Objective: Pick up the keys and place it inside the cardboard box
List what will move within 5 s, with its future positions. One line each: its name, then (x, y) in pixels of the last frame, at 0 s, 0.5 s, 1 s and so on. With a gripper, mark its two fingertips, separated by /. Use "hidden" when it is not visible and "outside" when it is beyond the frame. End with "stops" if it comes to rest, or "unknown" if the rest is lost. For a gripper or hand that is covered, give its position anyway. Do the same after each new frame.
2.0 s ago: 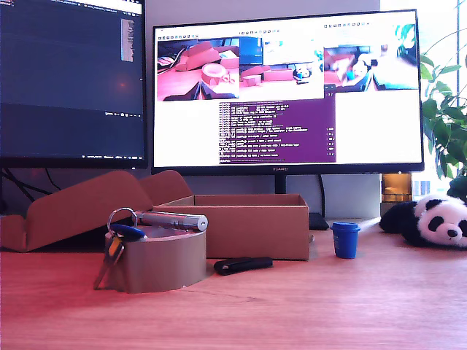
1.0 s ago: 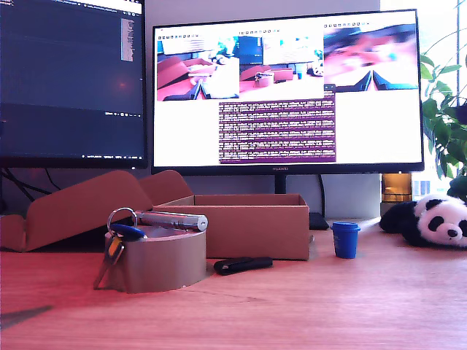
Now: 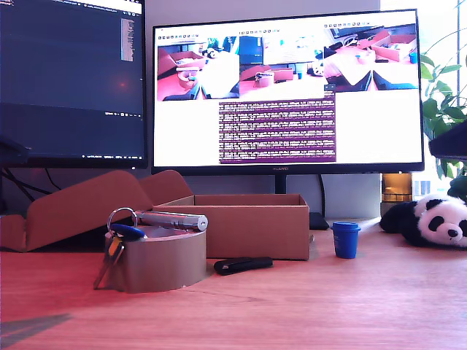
bunch of keys with blue fob: (119, 242) (119, 242) (119, 242) (119, 242) (119, 242) (119, 242) (117, 241) (124, 231) (144, 210) (174, 180) (195, 150)
left gripper: (31, 149)/(27, 158) (43, 120)/(38, 129) (71, 143)/(61, 148) (92, 178)/(87, 185) (107, 201)/(104, 208) (139, 206)/(135, 213) (143, 220)/(141, 225) (146, 206)/(143, 210) (161, 177)/(159, 181) (186, 139)/(184, 143) (208, 103)/(207, 107)
right gripper: (429, 144)/(431, 152) (430, 145)/(432, 154) (428, 144)/(430, 153) (416, 139)/(418, 150) (415, 139)/(417, 150) (417, 140)/(419, 151) (417, 141)/(419, 151) (418, 141)/(420, 152) (424, 141)/(426, 151) (432, 139)/(433, 148) (439, 138)/(441, 146)

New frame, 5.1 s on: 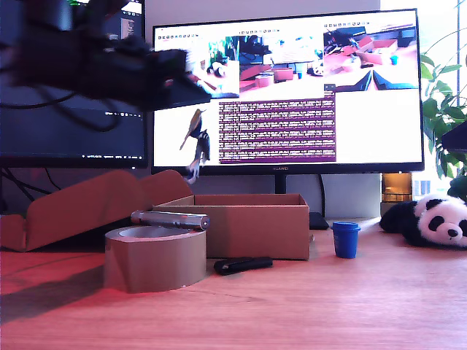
bunch of keys with blue fob: (197, 144) (231, 182) (243, 203) hidden hidden hidden hidden hidden hidden hidden hidden
left gripper: (212, 96)/(210, 101) (242, 145)/(240, 149) (255, 170)/(248, 179) (247, 154)/(242, 161) (239, 139)/(237, 142) (223, 135)/(221, 139) (181, 156)/(177, 161) (113, 160)/(109, 165) (40, 141)/(37, 149) (12, 131)/(9, 140) outside
right gripper: (441, 138)/(442, 146) (441, 138)/(442, 146) (441, 138)/(442, 146) (444, 144)/(445, 152) (447, 150)/(448, 158) (453, 152)/(455, 160) outside outside outside outside outside

